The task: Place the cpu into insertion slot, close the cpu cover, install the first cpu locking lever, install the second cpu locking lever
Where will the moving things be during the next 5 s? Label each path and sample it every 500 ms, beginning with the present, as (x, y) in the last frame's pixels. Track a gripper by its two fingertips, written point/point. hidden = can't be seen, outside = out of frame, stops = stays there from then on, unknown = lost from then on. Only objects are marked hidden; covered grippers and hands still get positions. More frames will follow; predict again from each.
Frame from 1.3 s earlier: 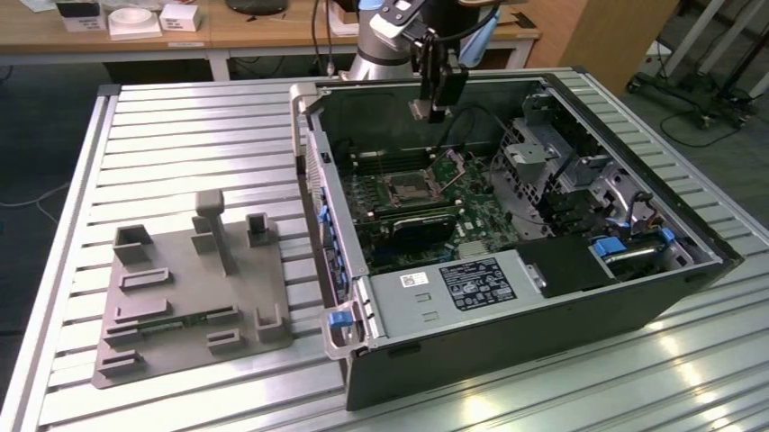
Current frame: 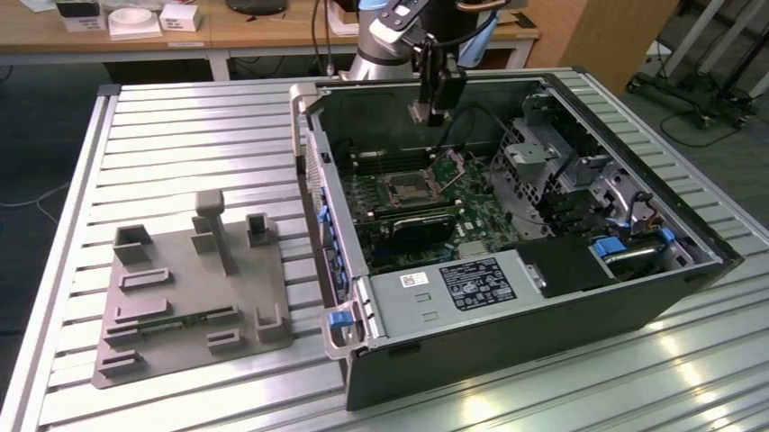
square silver CPU chip: (425, 113) (424, 117) (423, 120) (422, 122) (420, 125) stops
gripper: (435, 131)/(428, 112) (434, 136)/(426, 116) (434, 138)/(424, 119) (433, 141)/(422, 121) (432, 143)/(421, 124) stops

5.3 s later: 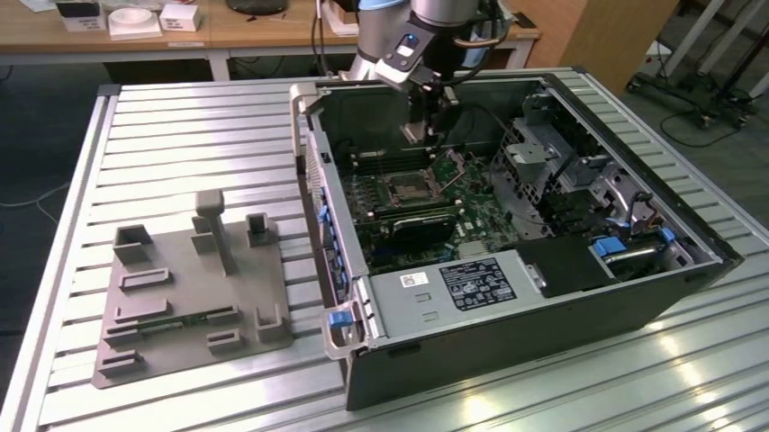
square silver CPU chip: (418, 131) (417, 136) (415, 141) (415, 145) (414, 149) (414, 153) (413, 156) (413, 159) stops
gripper: (430, 149)/(418, 130) (429, 153)/(417, 134) (428, 158)/(417, 139) (426, 162)/(416, 142) (423, 165)/(413, 146) (423, 169)/(413, 150) (422, 173)/(413, 154) (420, 177)/(411, 158) stops

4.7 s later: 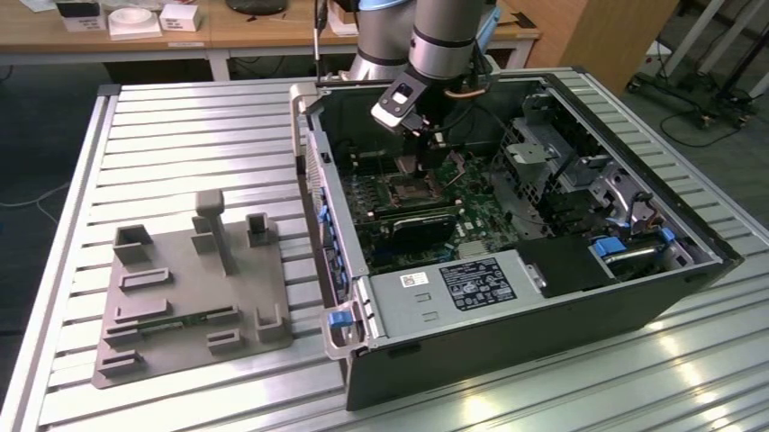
square silver CPU chip: (412, 163) (412, 163) (412, 165) (411, 169) (411, 174) (410, 177) (410, 179) stops
gripper: (420, 180)/(411, 161) (420, 180)/(411, 161) (420, 182)/(411, 163) (419, 186)/(410, 167) (418, 190)/(409, 171) (417, 193)/(409, 174) (417, 194)/(409, 175) stops

